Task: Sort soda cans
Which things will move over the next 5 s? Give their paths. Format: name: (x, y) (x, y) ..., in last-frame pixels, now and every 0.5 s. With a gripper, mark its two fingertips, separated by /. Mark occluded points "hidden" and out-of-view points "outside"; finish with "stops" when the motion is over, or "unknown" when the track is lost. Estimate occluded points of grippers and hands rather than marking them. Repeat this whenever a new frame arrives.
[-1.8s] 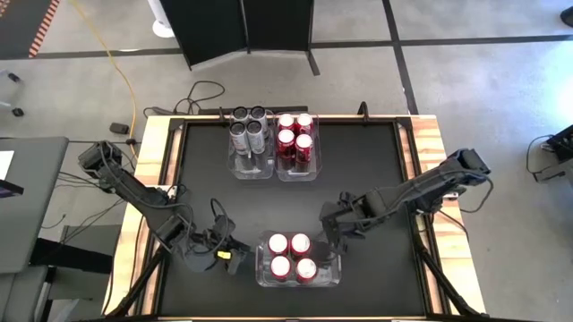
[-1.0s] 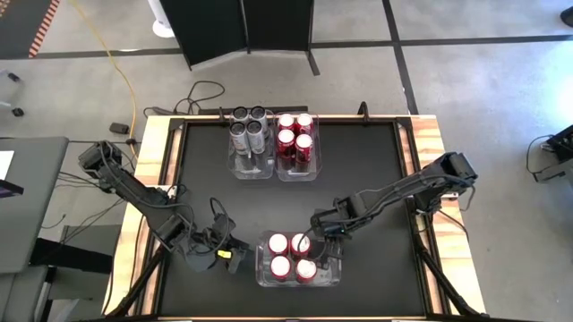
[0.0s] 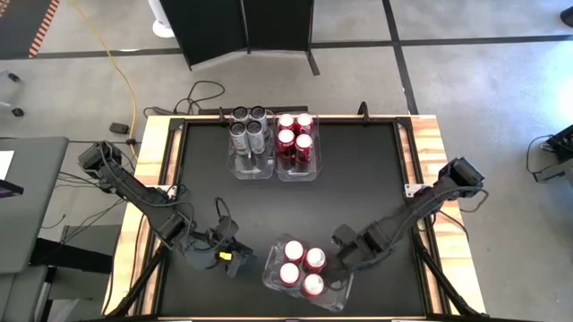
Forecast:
clear tray of red soda cans: (308, 274) (307, 275) (307, 275) (307, 271) (306, 261) (306, 253) (306, 249) (307, 244) (313, 241) (324, 237) (333, 226)
robot's left gripper: (253, 253)/(257, 260) (261, 257)/(266, 265) (265, 258)/(271, 266) (270, 256)/(273, 259) (284, 235)/(284, 235) (292, 204)/(292, 205) (292, 204)/(295, 208) (265, 199)/(269, 204) (262, 205)/(267, 210) (255, 205)/(260, 210) (254, 207)/(258, 212)
robot's right gripper: (349, 261)/(349, 261) (341, 262)/(350, 256) (342, 257)/(354, 248) (350, 253)/(355, 248) (355, 247)/(356, 246) (347, 233)/(348, 232) (323, 197)/(330, 192) (309, 195)/(314, 189) (313, 200)/(316, 197) (330, 196)/(331, 195) (350, 193)/(351, 193)

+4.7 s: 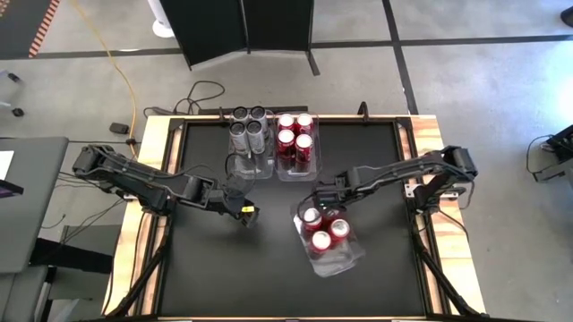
clear tray of red soda cans: (328, 236) (337, 219) (346, 201) (355, 183) (351, 172) (348, 161) (345, 150) stops
robot's left gripper: (255, 205)/(259, 210) (254, 206)/(258, 212) (254, 206)/(258, 212) (239, 205)/(243, 212) (236, 203)/(240, 209) (241, 194)/(246, 200) stops
robot's right gripper: (338, 194)/(338, 194) (358, 191)/(359, 191) (366, 174)/(367, 174) (367, 149)/(368, 149) (362, 136)/(363, 136) (361, 125)/(362, 125) (355, 121)/(356, 121) (358, 119)/(359, 119) (357, 120)/(358, 120) (351, 116)/(363, 117) (359, 109)/(372, 108)

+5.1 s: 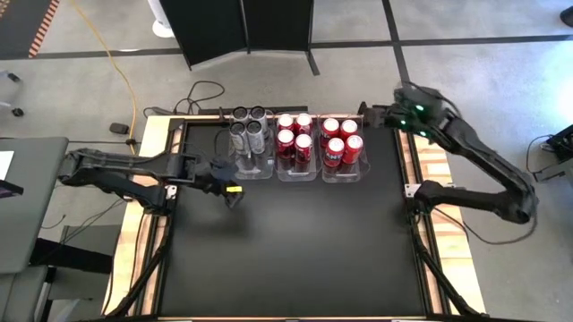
robot's left gripper: (240, 187)/(245, 193) (248, 172)/(249, 179) (238, 180)/(238, 180) (238, 175)/(238, 175) (228, 171)/(228, 171) (232, 184)/(232, 184) (234, 194)/(234, 194) (234, 199)/(234, 199) (235, 201)/(235, 201) stops
robot's right gripper: (360, 109)/(372, 107) (365, 130)/(366, 127) (368, 180)/(368, 180) (366, 177)/(366, 177) (402, 159)/(402, 159) (388, 167)/(388, 167) (374, 179)/(374, 179) (368, 182)/(368, 182) (364, 175)/(364, 175) (361, 179)/(361, 179) (358, 178)/(358, 178)

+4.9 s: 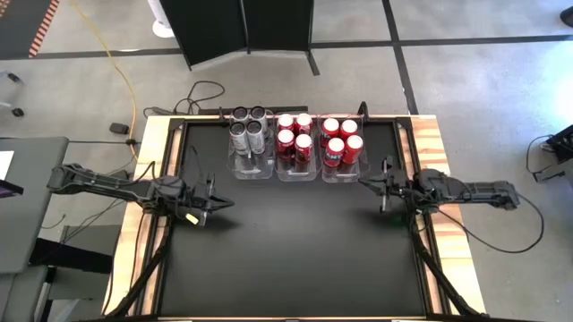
robot's left gripper: (234, 205)/(234, 205) (231, 204)/(231, 204) (223, 199)/(223, 199) (224, 201)/(224, 201) stops
robot's right gripper: (358, 180)/(358, 180) (359, 175)/(359, 175) (359, 174)/(359, 174) (360, 173)/(360, 173) (358, 181)/(358, 181) (358, 188)/(358, 188) (358, 194)/(358, 194) (358, 188)/(358, 188) stops

